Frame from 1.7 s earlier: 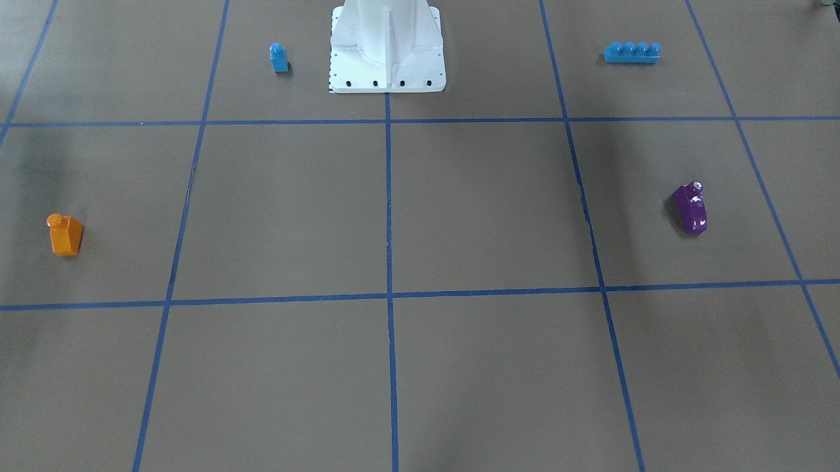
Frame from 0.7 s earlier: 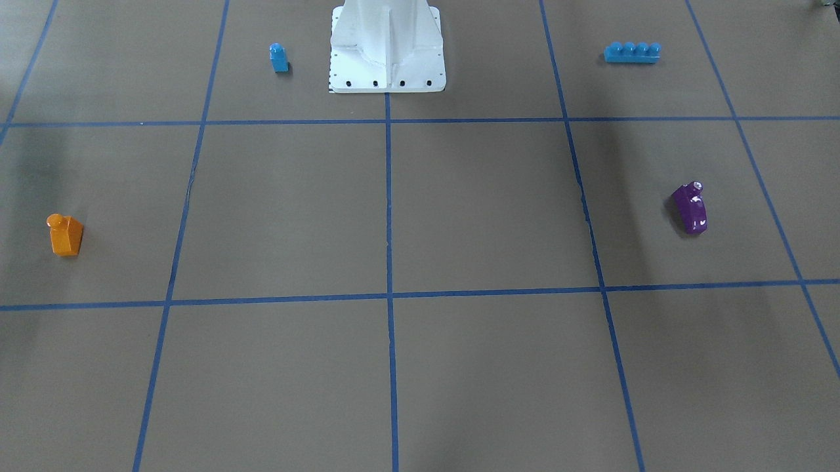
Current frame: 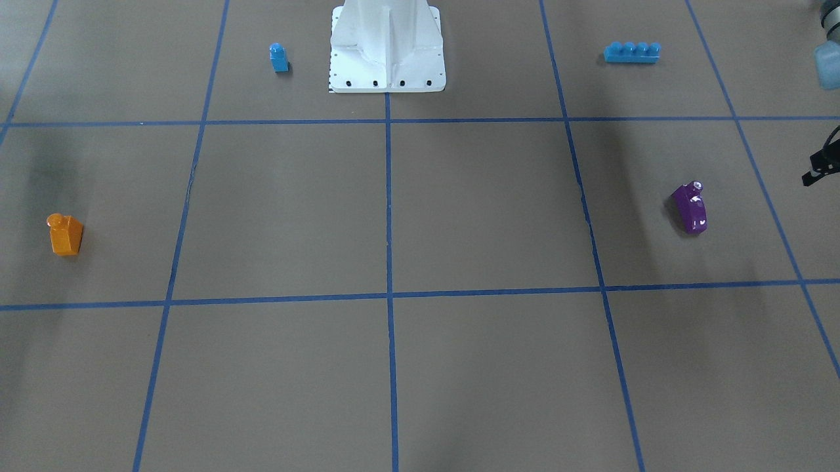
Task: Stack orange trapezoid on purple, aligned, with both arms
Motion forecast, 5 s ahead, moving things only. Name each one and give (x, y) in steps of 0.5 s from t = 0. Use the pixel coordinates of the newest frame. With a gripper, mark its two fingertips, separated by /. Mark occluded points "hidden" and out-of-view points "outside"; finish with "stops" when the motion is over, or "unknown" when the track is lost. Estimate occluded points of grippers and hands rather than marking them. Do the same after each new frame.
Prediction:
purple trapezoid block: (690, 208) (690, 208) (690, 208) (685, 210) (649, 217) (569, 218) (459, 218) (410, 227) (403, 223) (396, 219) (390, 215)
robot's left gripper: outside/(794, 191) (745, 213)/(703, 213) (702, 218)/(664, 220) (683, 219)/(663, 220) (668, 221)/(652, 221) (572, 234)/(554, 233) (456, 220)/(438, 218) (419, 234)/(401, 233) (404, 225)/(386, 225) (401, 221)/(384, 221) (397, 219)/(380, 219)
robot's right gripper: outside (15, 232)/outside (23, 232)/outside (28, 231)/outside stops

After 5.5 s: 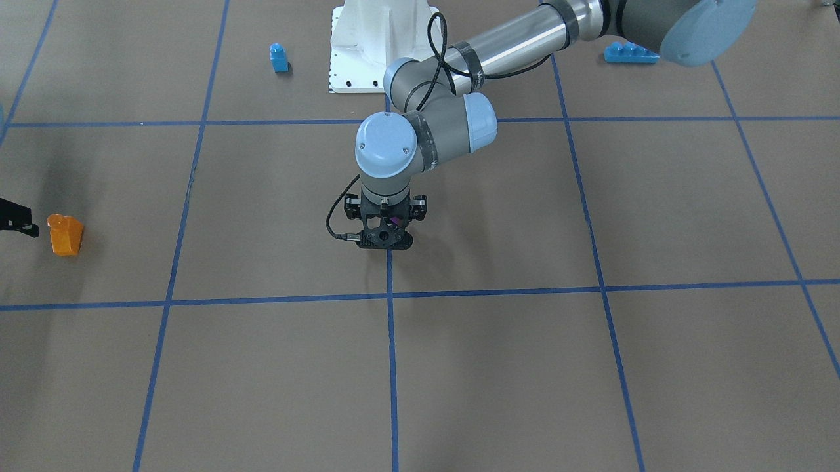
orange trapezoid block: (64, 235) (64, 235) (64, 235) (64, 235) (68, 235) (81, 237) (133, 238) (255, 231) (320, 214) (385, 197) (388, 194)
robot's left gripper: (402, 224)/(367, 222) (404, 227)/(356, 224) (406, 229)/(357, 226) (409, 230)/(360, 227) (409, 230)/(360, 227) (409, 230)/(360, 227) (454, 241)/(405, 238) (555, 238)/(507, 231) (586, 236)/(539, 230) stops
robot's right gripper: (38, 233)/outside (47, 240)/outside (78, 249)/(29, 252) (95, 242)/(47, 245) (91, 237)/(50, 239) (79, 228)/(61, 229) (132, 242)/(114, 243) (295, 224)/(277, 225) (390, 201)/(372, 203) (403, 197)/(386, 199) (401, 195)/(384, 197)

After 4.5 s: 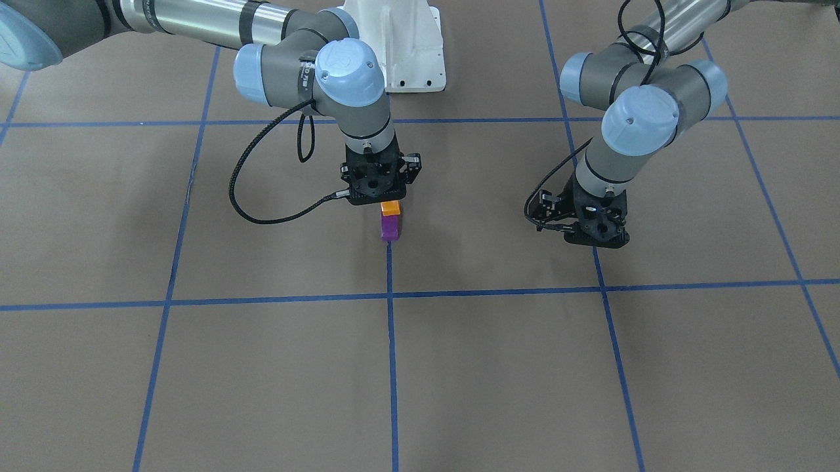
robot's left gripper: (587, 235)/(540, 229) (586, 234)/(539, 228) (585, 234)/(537, 228) (584, 234)/(537, 227) (583, 233)/(535, 227) (581, 231)/(533, 225) (601, 230)/(553, 224) (725, 228)/(672, 217) outside/(823, 198) outside outside
robot's right gripper: (403, 196)/(386, 199) (401, 195)/(384, 197) (399, 194)/(381, 196) (399, 193)/(382, 195) (400, 193)/(383, 195) (405, 193)/(377, 196) (395, 194)/(345, 199) (253, 219)/(200, 222) (55, 217)/outside outside outside

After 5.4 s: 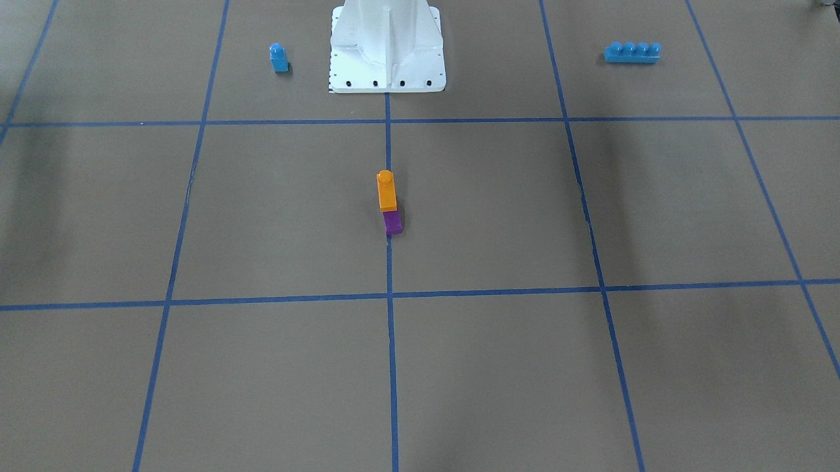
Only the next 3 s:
robot's left gripper: outside outside outside outside outside/(828, 177) outside/(833, 177) outside/(838, 178)

